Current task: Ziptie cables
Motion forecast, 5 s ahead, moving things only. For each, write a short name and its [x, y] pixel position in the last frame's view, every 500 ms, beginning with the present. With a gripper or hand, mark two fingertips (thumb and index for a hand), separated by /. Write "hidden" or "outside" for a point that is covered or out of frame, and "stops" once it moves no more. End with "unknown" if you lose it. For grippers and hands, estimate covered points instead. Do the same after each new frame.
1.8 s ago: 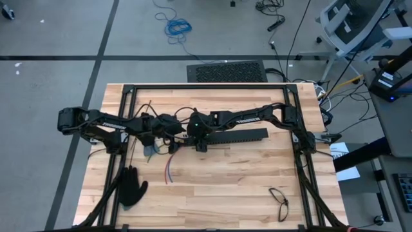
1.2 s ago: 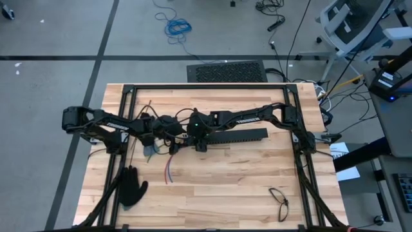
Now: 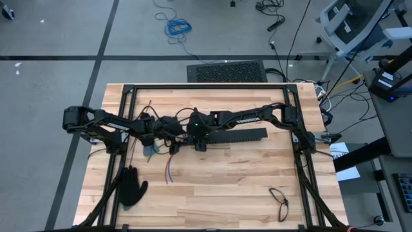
robot's left gripper: [187, 133]/[188, 144] [187, 135]/[188, 143] [187, 135]/[187, 143] [188, 134]/[188, 143] [188, 132]/[188, 146] [182, 138]/[180, 153] [181, 137]/[182, 151] [180, 137]/[181, 151] [181, 132]/[183, 147] stops

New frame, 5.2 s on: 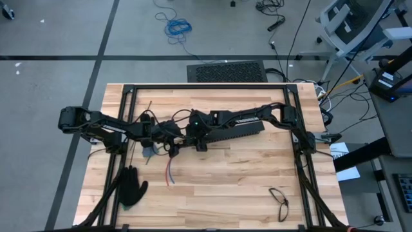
robot's left gripper: [183, 136]/[185, 146] [183, 136]/[186, 145] [184, 135]/[186, 143] [184, 134]/[186, 143] [186, 138]/[187, 149] [183, 139]/[184, 153] [175, 135]/[177, 150] [179, 138]/[180, 154] [179, 138]/[181, 153] [184, 134]/[187, 147] [186, 137]/[188, 150]

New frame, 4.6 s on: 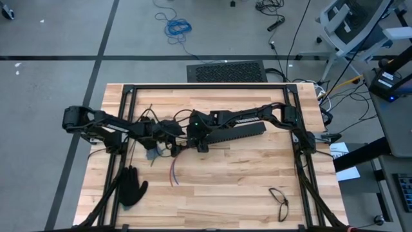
robot's left gripper: [185, 135]/[188, 148] [186, 137]/[188, 149] [184, 137]/[186, 147] [185, 140]/[187, 149] [186, 139]/[188, 148] [186, 138]/[188, 148] [187, 139]/[188, 146] [186, 138]/[188, 146] [187, 136]/[189, 149] [178, 137]/[178, 152] [176, 141]/[178, 154]

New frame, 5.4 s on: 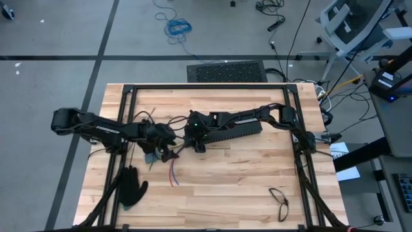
robot's left gripper: [176, 145]/[179, 157] [172, 132]/[175, 145] [176, 140]/[176, 140] [181, 143]/[181, 143] [183, 143]/[183, 143] [186, 142]/[186, 142] [183, 143]/[183, 143] [175, 145]/[175, 145] [172, 141]/[172, 141] [172, 141]/[172, 141] [178, 131]/[178, 131]
robot's right gripper: [189, 144]/[188, 135] [189, 144]/[188, 135] [189, 144]/[188, 134] [189, 143]/[188, 134] [189, 143]/[188, 134] [188, 143]/[187, 134] [189, 143]/[188, 134] [188, 142]/[187, 133] [188, 141]/[188, 130] [183, 131]/[181, 118] [228, 90]/[229, 87]

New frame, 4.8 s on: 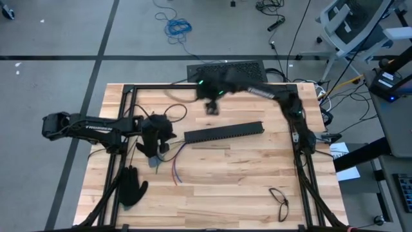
black slotted cable duct: [224, 133] [224, 133] [224, 133] [224, 136] [224, 139] [225, 146] [225, 151] [226, 155] stops
bundle of colored wires: [171, 156] [171, 156] [171, 156] [171, 157] [171, 157] [169, 164] [169, 164] [168, 165] stops
robot's left gripper: [176, 137]/[176, 137] [182, 120]/[182, 120] [200, 107]/[200, 107] [216, 119]/[216, 119] [213, 131]/[213, 131] [208, 141]/[208, 141] [203, 143]/[203, 143] [203, 146]/[203, 146] [203, 150]/[203, 150] [201, 143]/[201, 143] [187, 110]/[187, 110]
robot's right gripper: [203, 106]/[203, 95] [245, 89]/[245, 89] [252, 110]/[252, 110] [254, 119]/[254, 119] [251, 127]/[251, 127] [251, 133]/[251, 133] [250, 142]/[250, 142] [251, 146]/[251, 146] [252, 146]/[252, 146] [254, 146]/[254, 146] [247, 106]/[247, 106]

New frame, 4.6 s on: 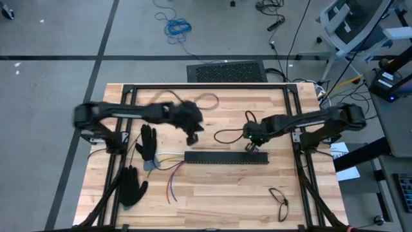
black glove with gray cuff: [147, 147] [147, 147] [147, 147] [147, 147] [147, 147] [147, 147] [147, 147] [147, 147] [136, 191] stops
black glove with gray cuff: [131, 188] [131, 188] [131, 188] [131, 188] [131, 188] [131, 188] [131, 188] [131, 188] [126, 222] stops
human hand: outside outside outside outside outside outside outside [152, 164]/[146, 157] [147, 204]/[138, 208] outside outside
robot's left gripper: [203, 133]/[203, 133] [183, 113]/[183, 113] [170, 134]/[170, 134] [171, 135]/[171, 135] [172, 130]/[172, 130] [170, 142]/[170, 142] [165, 138]/[165, 138] stops
robot's right gripper: [253, 141]/[253, 141] [254, 100]/[254, 100] [244, 120]/[244, 120] [253, 128]/[253, 128] [255, 139]/[255, 139] [254, 149]/[254, 149] stops

